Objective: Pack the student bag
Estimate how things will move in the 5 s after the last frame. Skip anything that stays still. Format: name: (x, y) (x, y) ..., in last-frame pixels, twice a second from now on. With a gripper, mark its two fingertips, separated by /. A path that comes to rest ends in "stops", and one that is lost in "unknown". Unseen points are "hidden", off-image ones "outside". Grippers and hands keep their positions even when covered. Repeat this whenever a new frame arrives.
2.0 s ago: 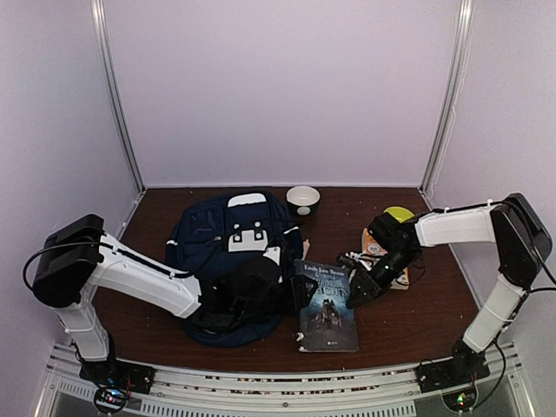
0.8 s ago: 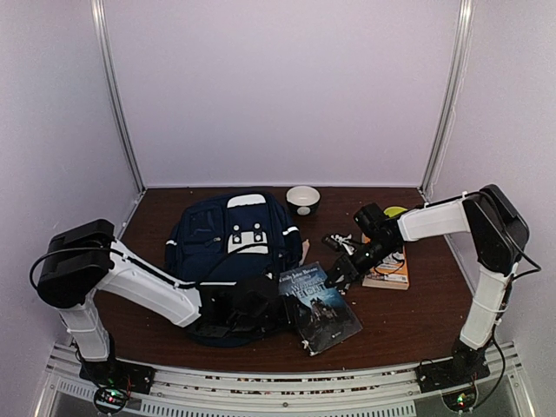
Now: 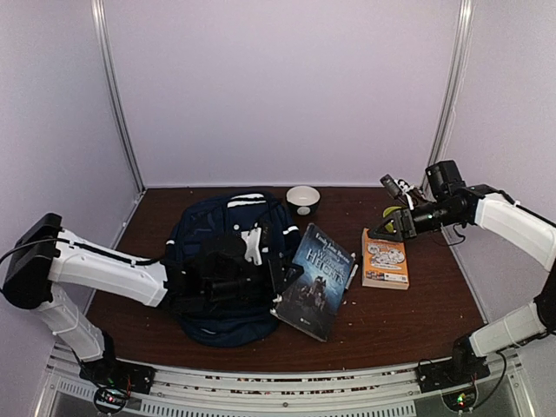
Wuthering Heights book: (314, 281) (286, 230) (277, 204) (271, 187) (274, 193) (304, 223) (328, 229) (351, 229) (350, 236) (329, 253) (293, 285)
navy backpack: (234, 267) (234, 267) (234, 267) (234, 267) (234, 267) (234, 267) (234, 267) (234, 267) (235, 266) (236, 260) (232, 253)
robot's left gripper: (295, 270)/(301, 269) (262, 216)/(267, 214) (250, 194)/(254, 191) (244, 183)/(247, 179) (240, 193)/(246, 185) (205, 235)/(225, 243) (222, 308)/(230, 330) (223, 321)/(228, 336) (229, 320)/(229, 321) (228, 244)/(229, 244) (219, 220)/(220, 220)
robot's right gripper: (368, 234)/(374, 232) (345, 216)/(348, 221) (306, 215)/(310, 225) (294, 204)/(292, 216) (293, 209)/(293, 213) (324, 239)/(325, 241) (366, 241)/(368, 242) (372, 244)/(373, 244) (372, 251)/(374, 251) (351, 262)/(353, 262) (320, 292)/(321, 293)

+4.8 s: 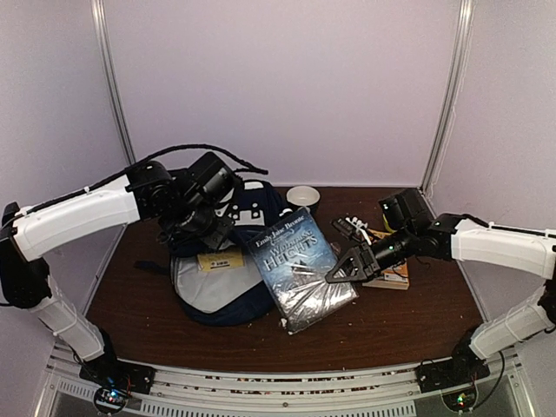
Wuthering Heights book: (301, 270) (281, 306) (240, 293) (226, 275) (238, 272) (256, 273) (240, 268) (230, 271) (228, 272) stops
navy backpack: (232, 254) (233, 252) (231, 257) (231, 262) (242, 262) (256, 262) (252, 260) (246, 258) (245, 258) (244, 259) (240, 260)
robot's left gripper: (220, 229)/(221, 230) (221, 215)/(222, 215) (209, 215)/(211, 215) (215, 222)/(216, 222) (216, 225)/(217, 225) (221, 218)/(222, 218) (213, 213)/(214, 214) (197, 216)/(198, 216) (200, 216)/(201, 216) (199, 215)/(200, 215) (193, 215)/(195, 216)
robot's right gripper: (326, 281)/(328, 282) (316, 313)/(318, 314) (251, 297)/(254, 300) (238, 277)/(241, 281) (241, 263)/(249, 275) (265, 270)/(281, 279) (253, 268)/(265, 270) (244, 271)/(258, 267) (269, 282)/(274, 276) (237, 293)/(237, 293) (227, 306)/(227, 306)

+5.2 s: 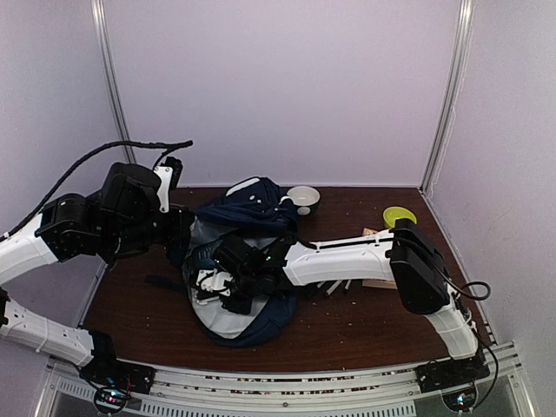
Wuthering Heights book: (224, 268) (222, 257) (210, 258) (197, 258) (191, 258) hidden hidden hidden hidden hidden hidden
navy backpack: (238, 260) (229, 260) (220, 262) (212, 262) (208, 263) stops
robot's left gripper: (191, 216)/(192, 217) (172, 217)/(173, 217) (160, 219)/(161, 219) (172, 228)/(173, 228) (197, 243)/(198, 244) (219, 258)/(239, 268) (271, 238)/(293, 248) (289, 246)/(309, 256) (285, 255)/(304, 264) (284, 259)/(303, 268) (283, 255)/(302, 264)
robot's right gripper: (225, 298)/(225, 298) (229, 302)/(230, 295) (275, 289)/(277, 279) (268, 244)/(274, 238) (279, 239)/(286, 232) (339, 216)/(349, 207) (380, 251)/(392, 239) (373, 242)/(388, 229) (357, 222)/(373, 212) (358, 233)/(373, 223) (358, 237)/(373, 228)

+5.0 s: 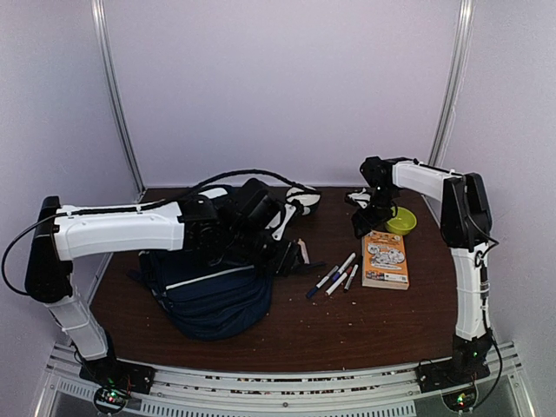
orange paperback book: (385, 259) (385, 259) (385, 259) (385, 259) (385, 259) (385, 259) (385, 260) (388, 270) (392, 286) (397, 305) (400, 321)
robot's left gripper: (283, 255)/(302, 264) (278, 247)/(298, 256) (272, 249)/(291, 258) (275, 251)/(294, 260) (279, 261)/(298, 271) (276, 261)/(295, 270) (274, 262)/(294, 272) (273, 261)/(292, 271) (270, 264)/(289, 274) (271, 271)/(290, 281) (306, 281)/(328, 292)
robot's right gripper: (358, 237)/(373, 228) (360, 246)/(374, 239) (376, 264)/(388, 257) (398, 248)/(408, 241) (386, 211)/(386, 211) (372, 212)/(372, 212) (377, 222)/(377, 222) (380, 240)/(380, 240) (387, 264)/(387, 264) (385, 278)/(385, 275) (422, 268)/(428, 260)

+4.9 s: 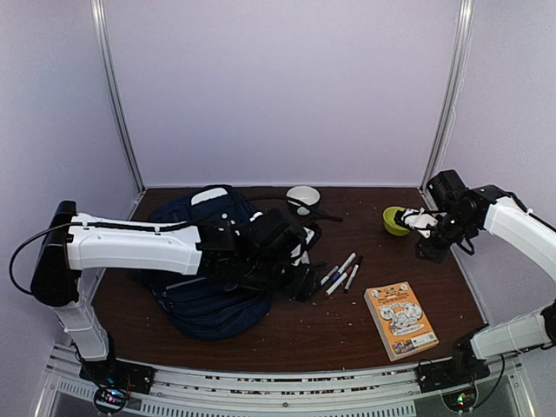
orange paperback book: (400, 321) (400, 321) (383, 329) (365, 338) (350, 346) (350, 346) (350, 346) (349, 345) (346, 342) stops
robot's left gripper: (297, 276)/(319, 287) (314, 291)/(336, 299) (302, 301)/(324, 309) (296, 300)/(318, 308) (272, 301)/(294, 308) (245, 293)/(267, 302) (278, 324)/(299, 332) (304, 342)/(326, 344) (304, 328)/(311, 328) (283, 279)/(299, 281) (310, 328)/(326, 328)
robot's right gripper: (416, 257)/(422, 248) (428, 302)/(435, 293) (419, 313)/(426, 307) (407, 316)/(412, 310) (365, 330)/(368, 323) (363, 301)/(366, 284) (359, 309)/(366, 298) (360, 310)/(370, 303) (356, 310)/(366, 305) (358, 299)/(368, 296) (359, 297)/(369, 297)

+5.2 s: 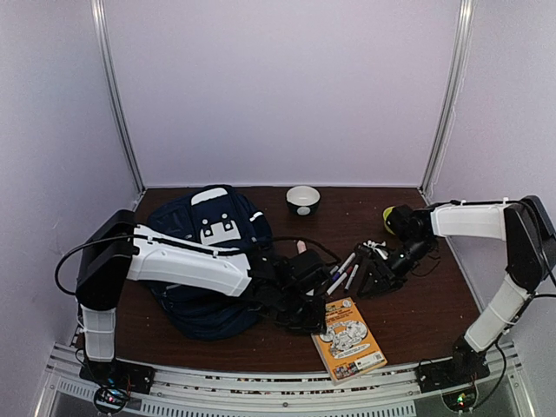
orange paperback book: (344, 340) (345, 336) (341, 333) (339, 331) (340, 331) (341, 331) (341, 332) (332, 336) (326, 346) stops
robot's left gripper: (312, 332)/(326, 332) (317, 329)/(318, 329) (297, 301)/(298, 301) (299, 305)/(318, 305) (310, 315)/(321, 314) (316, 314)/(321, 314) (312, 318)/(315, 318) (302, 321)/(306, 320) (301, 320)/(304, 319) (304, 317)/(310, 317) (275, 267)/(291, 270)
robot's right gripper: (359, 295)/(368, 296) (358, 292)/(368, 293) (358, 291)/(367, 293) (357, 299)/(367, 303) (354, 304)/(365, 309) (353, 303)/(363, 309) (351, 303)/(359, 310) (346, 311)/(353, 318) (344, 297)/(341, 305) (341, 293)/(336, 299) (349, 230)/(341, 234)

